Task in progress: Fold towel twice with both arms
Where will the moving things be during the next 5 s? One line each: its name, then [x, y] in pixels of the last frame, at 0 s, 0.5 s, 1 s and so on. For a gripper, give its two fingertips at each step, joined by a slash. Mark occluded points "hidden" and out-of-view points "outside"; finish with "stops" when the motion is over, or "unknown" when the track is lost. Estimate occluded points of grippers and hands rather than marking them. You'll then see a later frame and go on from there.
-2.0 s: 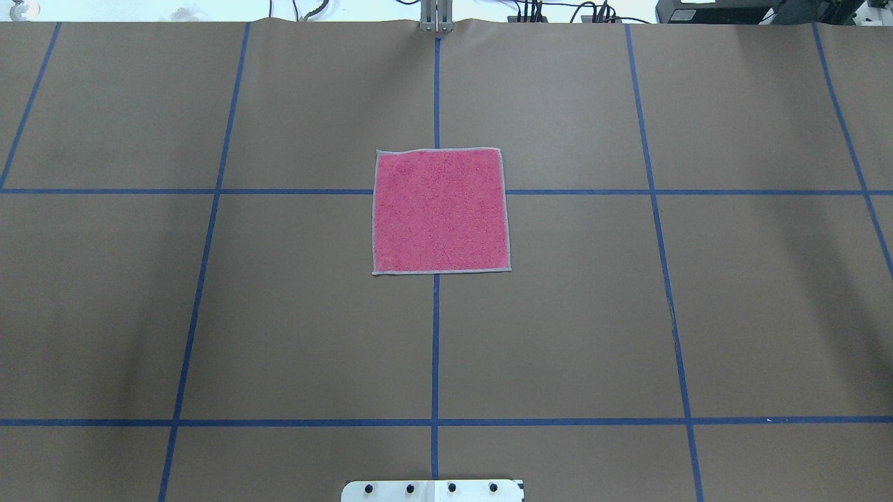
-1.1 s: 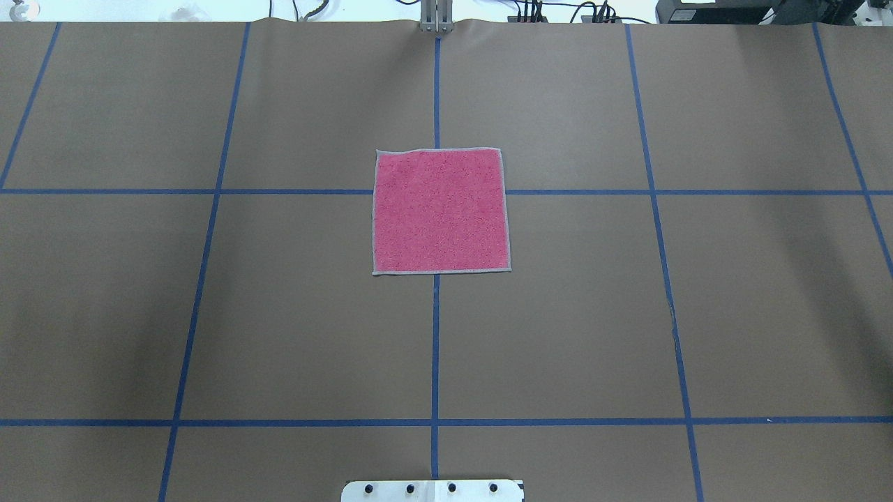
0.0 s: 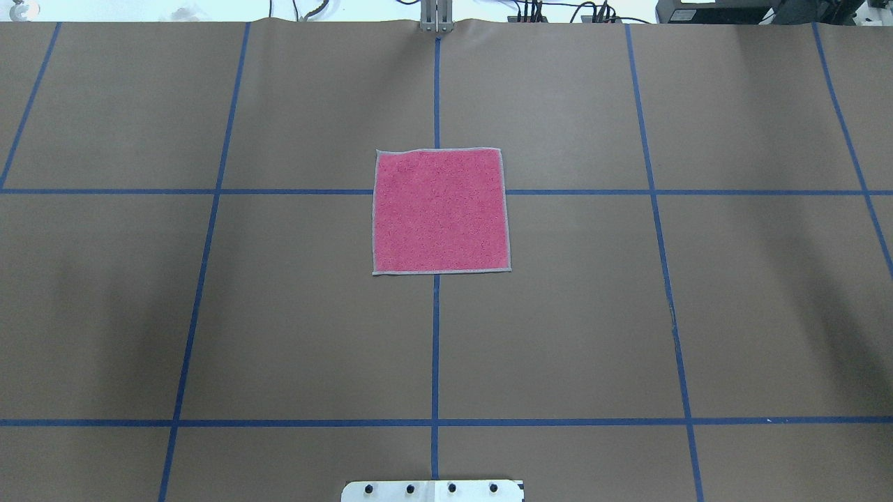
robot's left gripper: outside outside [34, 144]/[77, 146] [149, 167]/[194, 160] [253, 211]/[298, 195] [323, 234]/[368, 218] [345, 244]/[390, 225] [358, 256]/[400, 235] [363, 263]/[405, 241] [367, 271]/[409, 249] [376, 269]/[411, 250]
robot's right gripper: outside [818, 172]/[869, 159] [717, 184]/[767, 179] [627, 197]/[678, 198] [587, 204]/[638, 209] [569, 214]/[620, 216] stops

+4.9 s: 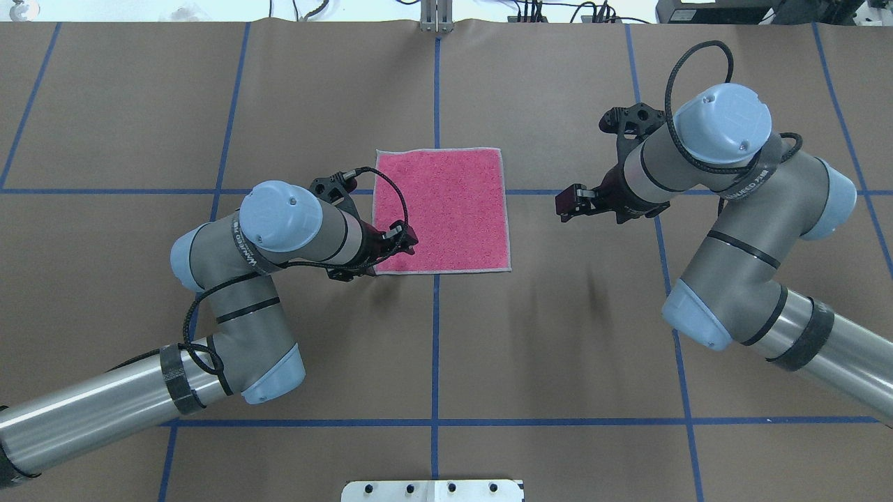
robot's left gripper: [374, 270]/[412, 250] [378, 270]/[412, 251] [382, 268]/[410, 253] [384, 266]/[410, 252] [381, 266]/[412, 250] [376, 268]/[408, 257] [372, 255]/[404, 260] [371, 253]/[397, 265] [371, 249]/[395, 262] [368, 253]/[391, 267] [372, 258]/[392, 270]

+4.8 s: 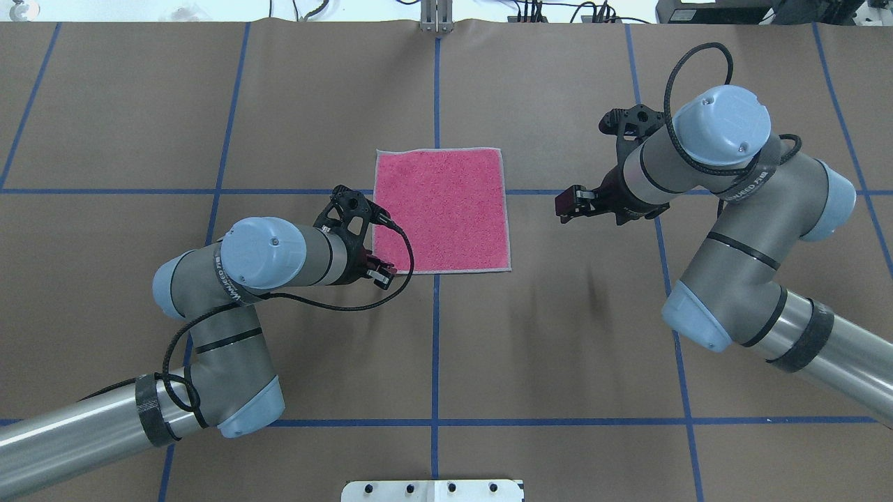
robot's left gripper: [371, 256]/[391, 269] [373, 261]/[393, 273] [375, 263]/[391, 273] [378, 265]/[389, 271] [385, 267]/[385, 267] [375, 267]/[382, 272] stops

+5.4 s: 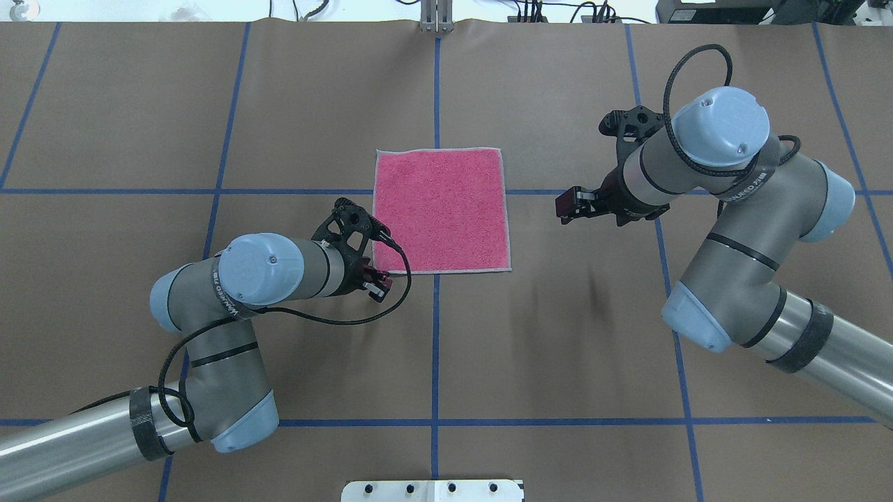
robot's left gripper: [369, 263]/[387, 277] [373, 261]/[390, 274] [378, 259]/[392, 270] [387, 262]/[388, 263] stops
robot's right gripper: [565, 219]/[616, 221] [565, 219]/[616, 221] [565, 219]/[616, 221] [565, 220]/[616, 221] [548, 235]/[599, 241] [493, 268]/[543, 268] [488, 274]/[526, 259] [484, 274]/[513, 259] [494, 267]/[514, 258] stops

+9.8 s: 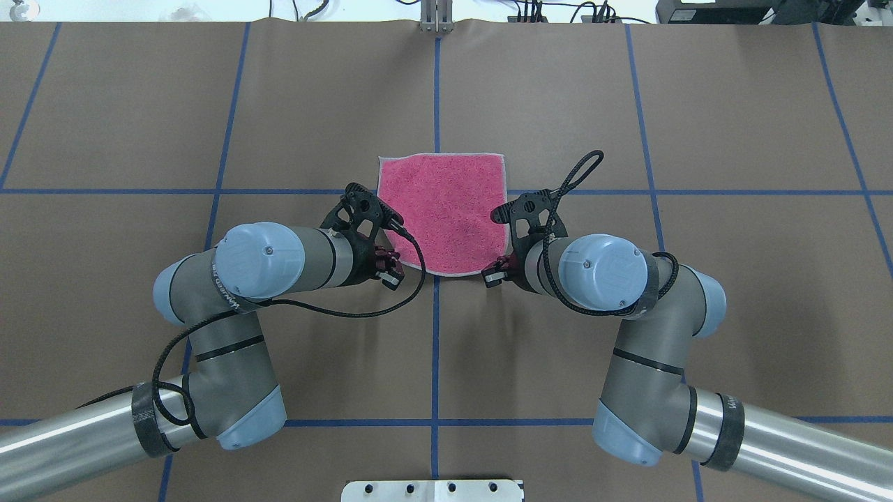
robot's left gripper: [395, 256]/[397, 257] [392, 258]/[393, 259] [388, 263]/[389, 264] [381, 255]/[383, 256] [373, 238]/[375, 239] [370, 226]/[371, 227] [376, 209]/[377, 210] [373, 198]/[374, 199] [380, 189]/[381, 190] [376, 189]/[377, 189] [372, 190]/[373, 190]
robot's right gripper: [502, 263]/[503, 262] [497, 269]/[498, 268] [492, 271]/[493, 271] [499, 256]/[500, 255] [507, 241]/[509, 241] [505, 230]/[506, 230] [505, 220]/[507, 219] [505, 215]/[506, 215] [507, 215]/[508, 214] [497, 210]/[498, 210] [497, 211]/[498, 210]

